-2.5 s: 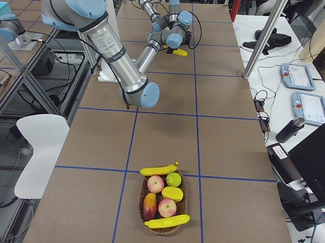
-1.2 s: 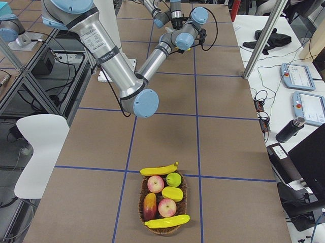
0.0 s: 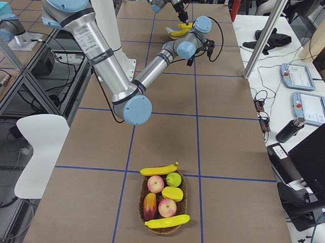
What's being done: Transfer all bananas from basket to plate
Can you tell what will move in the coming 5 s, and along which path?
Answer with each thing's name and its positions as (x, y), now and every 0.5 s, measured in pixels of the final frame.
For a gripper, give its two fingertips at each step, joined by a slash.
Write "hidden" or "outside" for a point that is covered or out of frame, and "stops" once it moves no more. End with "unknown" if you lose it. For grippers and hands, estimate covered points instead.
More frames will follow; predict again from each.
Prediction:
yellow banana: (187, 25) (184, 28) (182, 31) stops
robot's left gripper: (186, 25)/(187, 25) (188, 29)/(189, 29) (188, 29)/(189, 30) (186, 28)/(188, 29) (184, 26)/(187, 26) (190, 17)/(193, 18) (195, 13)/(197, 16) (197, 13)/(198, 16) stops
robot's right gripper: (190, 52)/(188, 64) (191, 53)/(189, 65) (192, 53)/(189, 66) (192, 54)/(189, 66) (194, 56)/(192, 69) (199, 81)/(198, 93) (191, 121)/(193, 134) (173, 143)/(173, 158) (157, 158)/(158, 175) (153, 162)/(152, 179) (149, 163)/(148, 179)

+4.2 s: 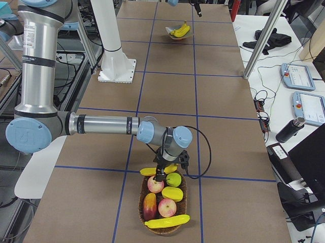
yellow banana with stem: (159, 170) (159, 170) (159, 170) (159, 170) (159, 170) (159, 170) (159, 169) (159, 166) (159, 163) (168, 144) (185, 110)
robot's right gripper: (154, 162)/(154, 179) (151, 162)/(151, 178) (147, 163)/(146, 180) (147, 160)/(146, 177) (147, 160)/(146, 177) (147, 161)/(146, 177) (146, 164)/(146, 178) (147, 170)/(147, 177) (149, 165)/(149, 172) (150, 152)/(150, 159) (179, 122)/(180, 128)

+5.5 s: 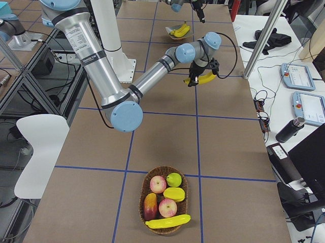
yellow banana with stem: (201, 79) (197, 66) (188, 55) (180, 47) (178, 47) (176, 46) stops
robot's left gripper: (201, 21)/(203, 23) (199, 30)/(202, 28) (192, 36)/(195, 30) (186, 40)/(188, 33) (181, 45)/(183, 37) (178, 46)/(181, 39) (176, 49)/(179, 41) (176, 50)/(178, 43) (175, 50)/(177, 46) stops
robot's right gripper: (188, 82)/(189, 87) (182, 58)/(182, 63) (174, 49)/(174, 54) (171, 48)/(171, 52) (169, 46)/(169, 51) (167, 46)/(167, 51) (165, 46)/(166, 51) (164, 46)/(164, 51) (163, 45)/(164, 50) (164, 43)/(164, 51) (165, 40)/(165, 51)

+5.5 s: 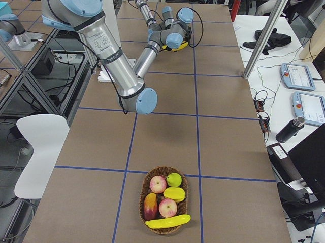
yellow banana with stem: (175, 46) (180, 37) (184, 30) (183, 29) (181, 30) (180, 30) stops
robot's left gripper: (176, 51)/(177, 48) (183, 40)/(185, 38) (188, 32)/(190, 30) (186, 30)/(188, 29) (186, 30)/(188, 30) (186, 30)/(188, 30) (185, 31)/(187, 30) (184, 30)/(188, 29) (184, 26)/(189, 25) (189, 17)/(192, 15) (194, 9)/(196, 10)
robot's right gripper: (167, 36)/(167, 49) (177, 41)/(176, 54) (185, 47)/(183, 60) (187, 50)/(185, 63) (187, 51)/(185, 64) (187, 52)/(185, 65) (186, 53)/(184, 65) (186, 53)/(184, 66) (188, 54)/(186, 67) (194, 71)/(193, 84) (192, 112)/(194, 125)

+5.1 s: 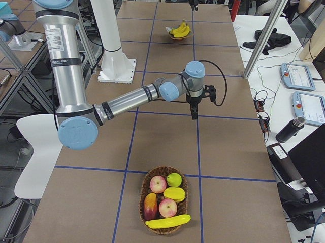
robot's right gripper: (191, 117)/(194, 130) (183, 161)/(188, 178) (176, 184)/(181, 203) (183, 197)/(187, 217) (184, 204)/(186, 225) (184, 200)/(186, 220) (182, 200)/(184, 220) (184, 204)/(185, 224) (183, 206)/(184, 226) (181, 208)/(182, 227) (180, 208)/(182, 227)

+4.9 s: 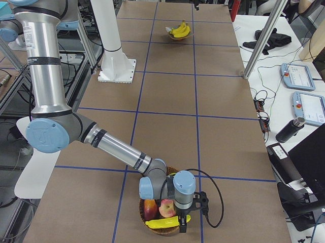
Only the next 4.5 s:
long bright yellow banana: (168, 222) (168, 222) (169, 222) (170, 223) (173, 217) (189, 175) (204, 133) (208, 101) (197, 82) (187, 63)
robot's left gripper: (195, 8)/(197, 10) (195, 8)/(197, 10) (195, 8)/(197, 10) (195, 8)/(197, 10) (195, 8)/(197, 10) (195, 8)/(197, 10) (197, 8)/(199, 10) (200, 13)/(203, 13) (198, 23)/(203, 21) (187, 33)/(193, 29)
robot's right gripper: (181, 208)/(182, 228) (181, 209)/(182, 226) (182, 213)/(183, 221) (185, 210)/(186, 218) (186, 213)/(188, 222) (213, 182)/(215, 190) (226, 130)/(226, 136) (220, 91)/(218, 96) (204, 68)/(202, 73) (192, 57)/(190, 61)

